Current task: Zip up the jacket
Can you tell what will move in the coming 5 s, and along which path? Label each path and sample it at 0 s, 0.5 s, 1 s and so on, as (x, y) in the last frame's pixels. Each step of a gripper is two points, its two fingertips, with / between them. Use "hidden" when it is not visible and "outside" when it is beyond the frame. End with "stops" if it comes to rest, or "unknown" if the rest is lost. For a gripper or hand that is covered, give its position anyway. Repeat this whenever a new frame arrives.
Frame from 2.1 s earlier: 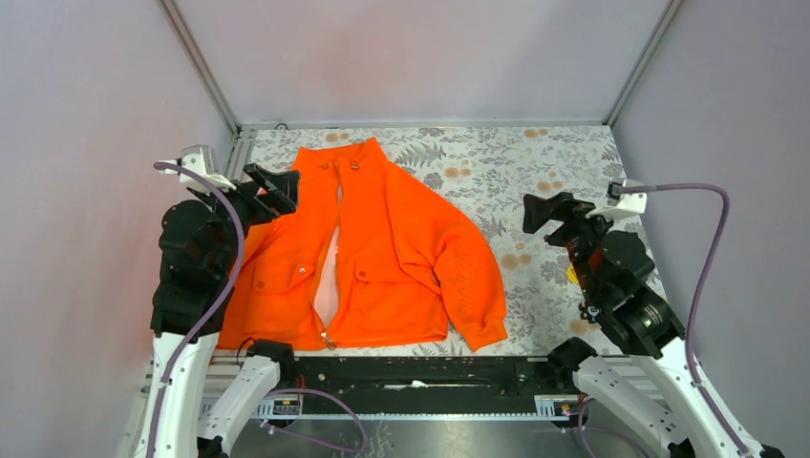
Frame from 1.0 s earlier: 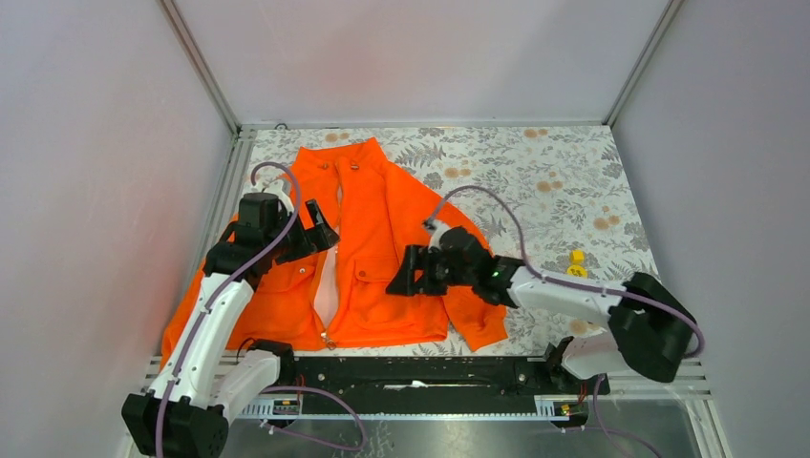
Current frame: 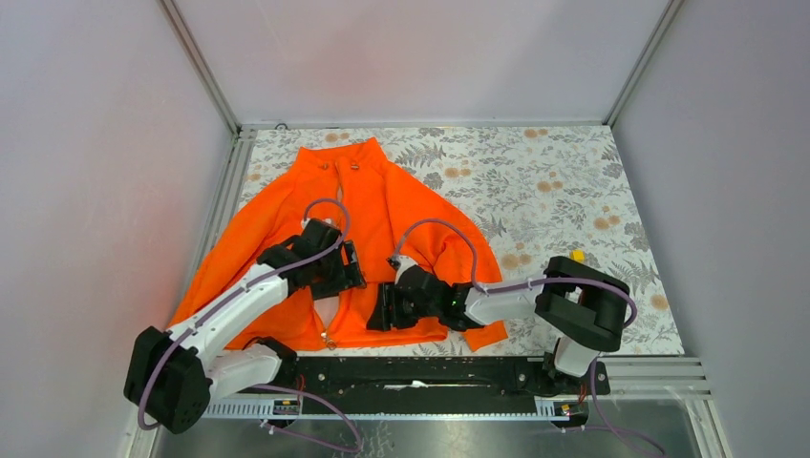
robot's left gripper: (337, 292)/(363, 283) (327, 290)/(358, 277) (338, 292)/(351, 287) (361, 278)/(362, 278) (373, 278)/(373, 278) (368, 280)/(370, 279) (339, 295)/(363, 285) (366, 291)/(371, 290) (366, 284)/(387, 279) (357, 297)/(359, 296) (396, 281)/(396, 281)
robot's right gripper: (368, 326)/(381, 323) (369, 324)/(379, 322) (368, 322)/(376, 320) (364, 316)/(372, 312) (362, 310)/(369, 309) (367, 311)/(371, 311) (374, 304)/(384, 300) (380, 310)/(390, 306) (388, 312)/(396, 307) (391, 308)/(400, 305) (386, 317)/(391, 313)

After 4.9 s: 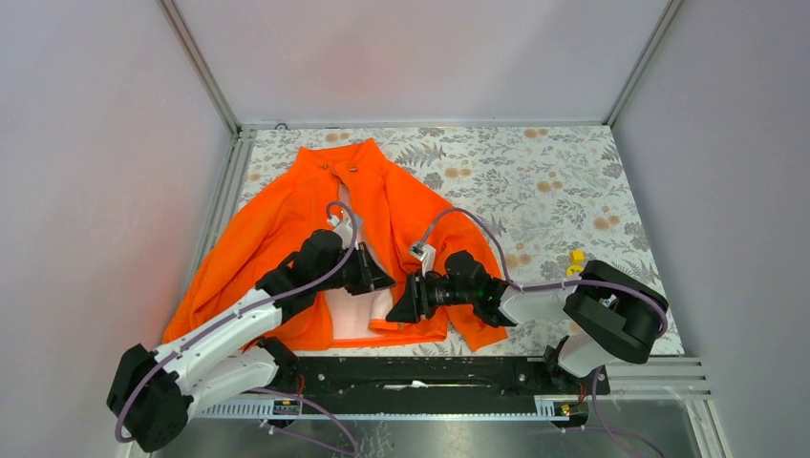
robot's left gripper: (394, 282)/(394, 282) (388, 282)/(395, 281) (396, 287)/(396, 287) (403, 281)/(403, 281) (409, 285)/(409, 285) (408, 278)/(409, 278) (411, 277)/(411, 277) (411, 274)/(411, 274) (411, 274)/(411, 274) (391, 274)/(402, 271) (400, 281)/(404, 281)
robot's right gripper: (386, 317)/(392, 313) (387, 308)/(387, 308) (377, 313)/(384, 308) (395, 304)/(401, 297) (404, 304)/(407, 299) (379, 320)/(381, 315) (376, 303)/(384, 293) (413, 296)/(423, 289) (401, 299)/(403, 298) (418, 297)/(418, 297) (420, 300)/(420, 300)

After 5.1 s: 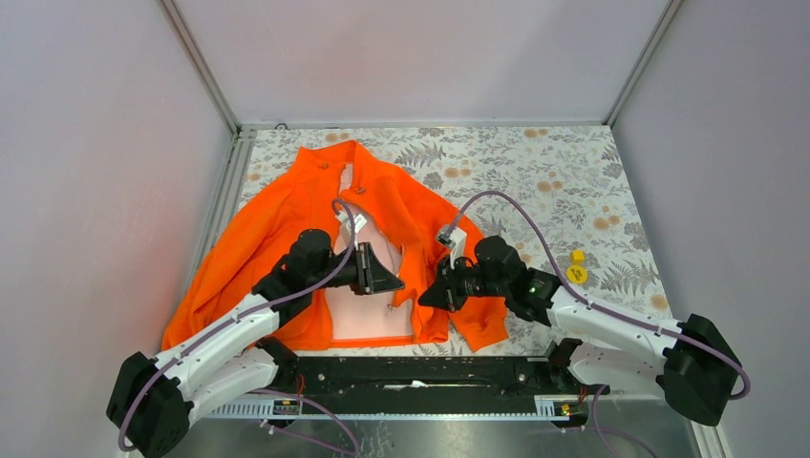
robot's left gripper: (402, 283)/(404, 283) (405, 281)/(405, 281) (406, 279)/(406, 278) (406, 285)/(406, 285) (406, 287)/(406, 287) (401, 285)/(406, 285) (404, 285)/(406, 285) (409, 280)/(409, 280) (410, 279)/(410, 279) (408, 280)/(408, 280) (382, 277)/(404, 272)
robot's right gripper: (420, 300)/(420, 300) (413, 300)/(427, 286) (401, 305)/(415, 290) (401, 304)/(411, 288) (399, 299)/(400, 296) (405, 302)/(405, 302) (404, 300)/(404, 300) (400, 299)/(403, 295) (398, 297)/(404, 290) (400, 292)/(400, 292) (406, 295)/(406, 295)

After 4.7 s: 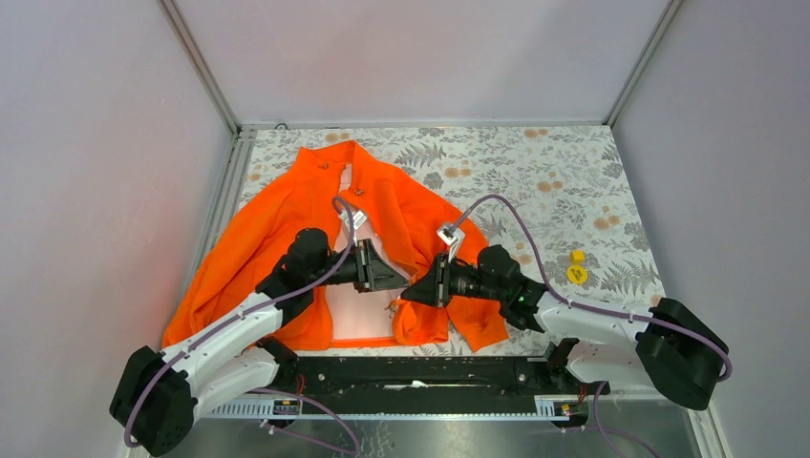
robot's left gripper: (406, 281)/(408, 281) (371, 274)/(394, 268) (389, 287)/(401, 286) (400, 300)/(403, 301) (408, 305)/(408, 305) (413, 302)/(413, 302) (414, 301)/(414, 301) (417, 296)/(417, 296) stops

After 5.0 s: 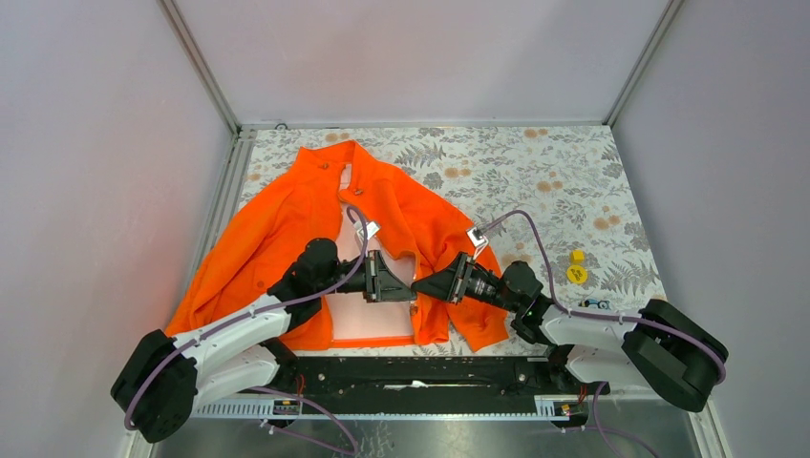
robot's left gripper: (416, 294)/(416, 294) (415, 296)/(416, 296) (399, 293)/(412, 293) (402, 288)/(409, 287) (413, 298)/(415, 298) (397, 289)/(419, 290) (326, 295)/(356, 276) (318, 310)/(335, 298) (329, 294)/(329, 294) (331, 268)/(353, 253) (320, 275)/(350, 260)

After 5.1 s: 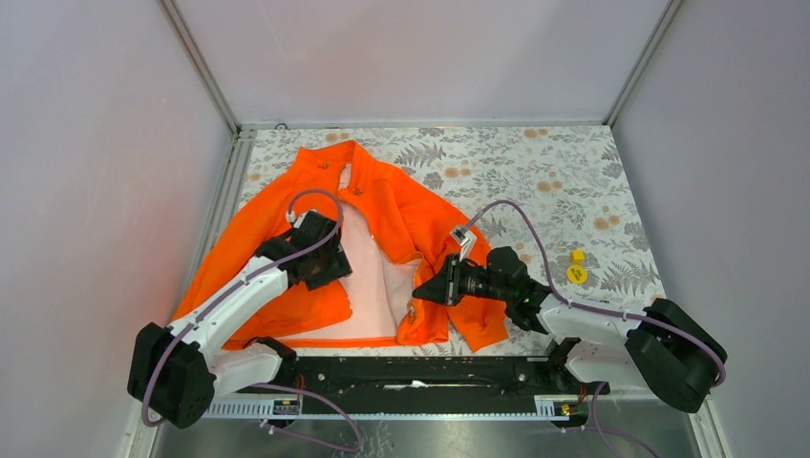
robot's left gripper: (327, 280)/(347, 271) (331, 295)/(341, 290) (330, 301)/(345, 294) (338, 292)/(339, 291) (348, 282)/(350, 281) (350, 296)/(365, 291) (334, 293)/(358, 281) (334, 296)/(356, 286) (342, 290)/(349, 287) (343, 278)/(350, 275) (333, 296)/(357, 285)
robot's right gripper: (414, 292)/(414, 292) (413, 292)/(413, 292) (412, 291)/(412, 291) (412, 293)/(412, 293) (394, 293)/(394, 293) (389, 295)/(389, 295) stops

